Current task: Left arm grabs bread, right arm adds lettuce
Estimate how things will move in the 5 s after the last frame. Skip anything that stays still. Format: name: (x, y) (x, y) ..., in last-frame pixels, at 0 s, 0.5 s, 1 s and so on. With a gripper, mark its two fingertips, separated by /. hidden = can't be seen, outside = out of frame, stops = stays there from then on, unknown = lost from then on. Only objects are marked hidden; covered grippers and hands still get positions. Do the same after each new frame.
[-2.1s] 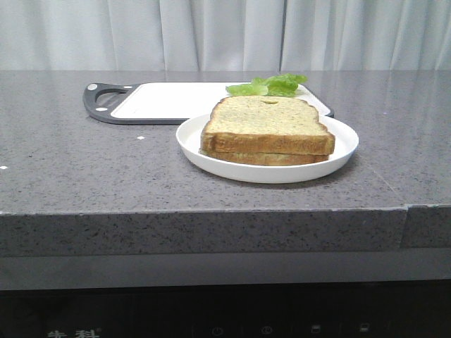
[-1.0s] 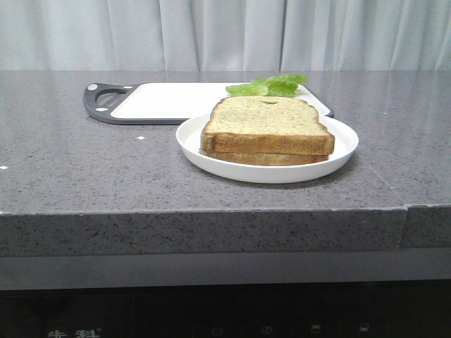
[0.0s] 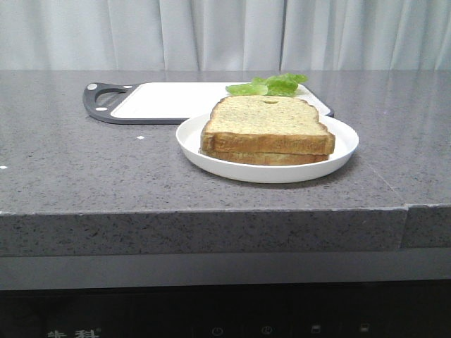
top bread slice: (268, 125) (268, 125) (268, 125) (268, 125) (267, 124) (253, 113) (190, 79) (79, 31) (16, 4) stops
left gripper: outside outside outside (169, 91)/(243, 84) (208, 120)/(254, 118) (213, 101)/(226, 98) (202, 74)/(213, 70) outside outside outside outside
right gripper: outside outside outside outside outside outside outside outside (350, 53)/(376, 46) (305, 65)/(330, 58) (289, 81)/(301, 81)

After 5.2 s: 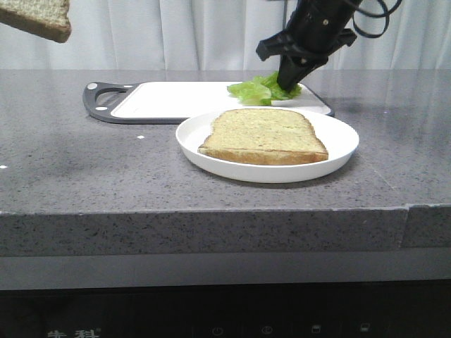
top bread slice: (13, 7) (14, 7) (14, 7) (41, 8) (68, 8) (160, 11) (273, 35) (278, 102) stops
green lettuce leaf: (265, 89) (264, 102) (262, 115) (262, 118) (263, 121) (263, 123) (262, 124) (260, 130) stops
left gripper: outside outside outside outside outside outside outside (210, 89)/(232, 71) (195, 86)/(228, 56) outside outside
right gripper: (282, 87)/(288, 90) (288, 98)/(296, 103) (294, 109)/(304, 116) outside outside outside outside outside outside outside outside

